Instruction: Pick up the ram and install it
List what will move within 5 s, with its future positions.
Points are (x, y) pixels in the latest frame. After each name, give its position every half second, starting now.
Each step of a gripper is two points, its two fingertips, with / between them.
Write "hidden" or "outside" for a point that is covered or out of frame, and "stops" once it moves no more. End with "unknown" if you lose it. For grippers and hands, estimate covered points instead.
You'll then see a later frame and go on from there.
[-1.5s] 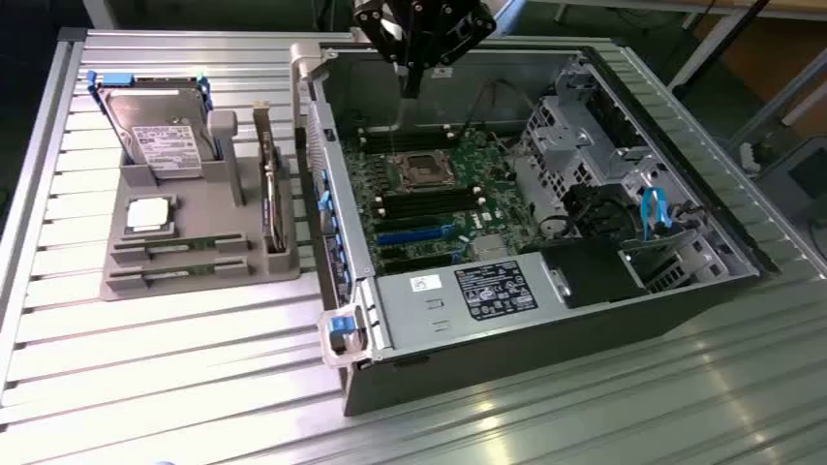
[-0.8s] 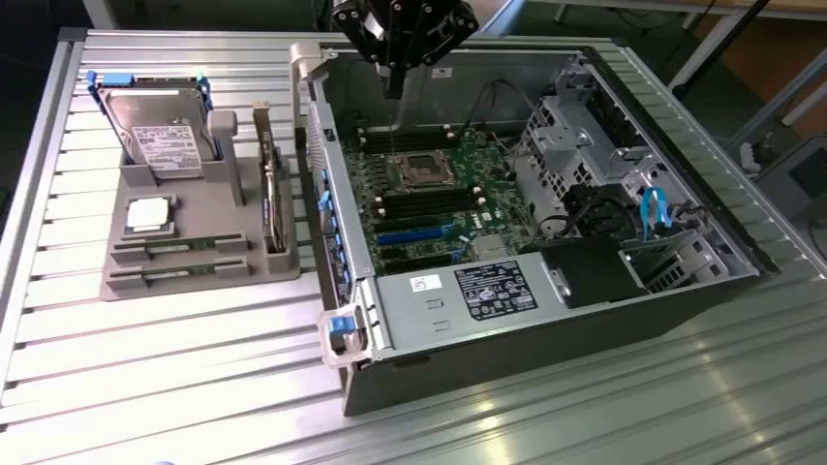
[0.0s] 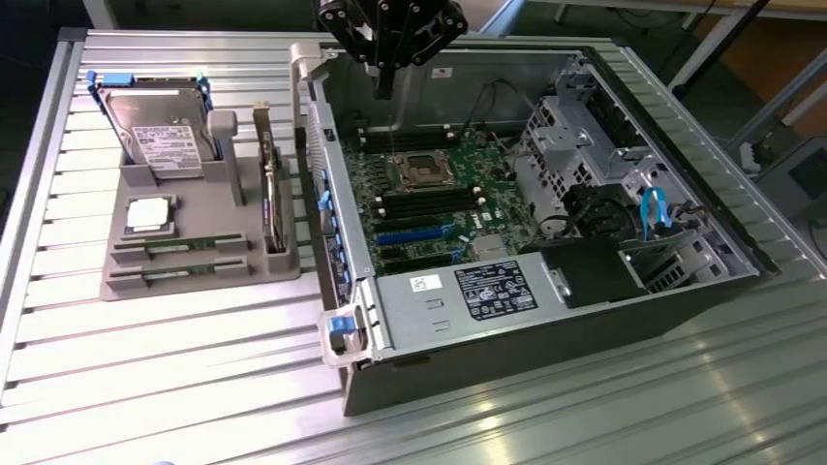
black robot gripper: (379, 98)/(388, 98) (375, 98)/(384, 98) (372, 99)/(380, 99) (368, 99)/(377, 99) (365, 99)/(373, 99) (363, 99)/(370, 99) (360, 99)/(368, 99) (358, 99)/(366, 99) (356, 99)/(364, 99) stops

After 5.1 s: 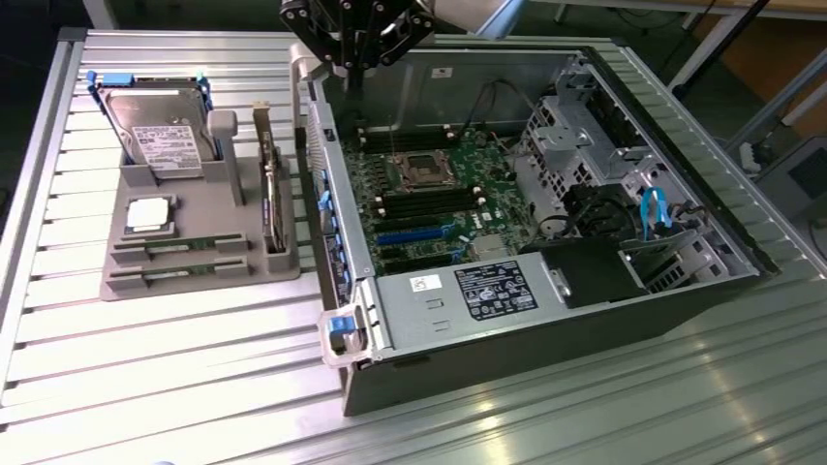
black robot gripper: (350, 99)/(359, 99) (347, 99)/(356, 99) (345, 99)/(354, 99) (342, 99)/(351, 99) (339, 99)/(348, 99) (333, 100)/(342, 100) (323, 101)/(331, 101) (311, 101)/(320, 101) (303, 101)/(312, 101) (295, 101)/(304, 101) (288, 102)/(297, 102)

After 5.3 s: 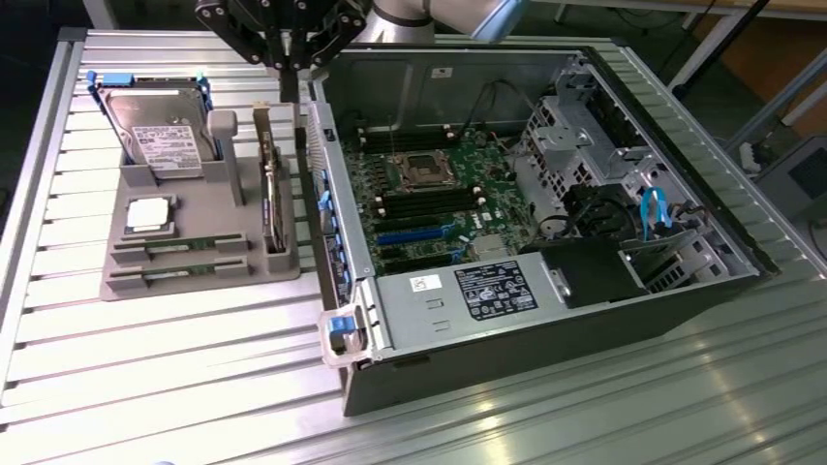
black robot gripper: (286, 102)/(295, 102) (276, 103)/(285, 103) (263, 103)/(272, 103) (246, 104)/(255, 104) (229, 104)/(238, 104) (212, 105)/(221, 105) (205, 108)/(215, 108) (200, 112)/(210, 112) (199, 117)/(210, 117) (199, 123)/(209, 123) (198, 129)/(209, 129)

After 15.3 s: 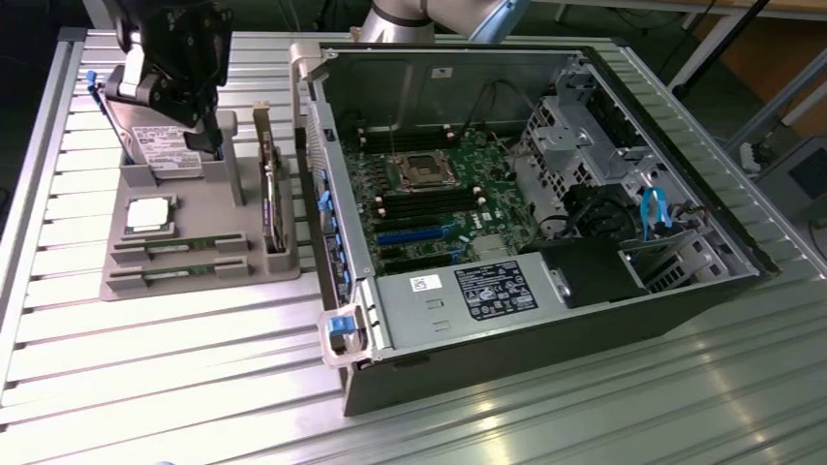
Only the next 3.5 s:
black robot gripper: (203, 150)/(208, 145) (204, 151)/(208, 145) (205, 152)/(208, 146) (203, 154)/(206, 147) (198, 157)/(200, 150) (192, 160)/(194, 153) (187, 163)/(188, 156) (182, 165)/(184, 159)

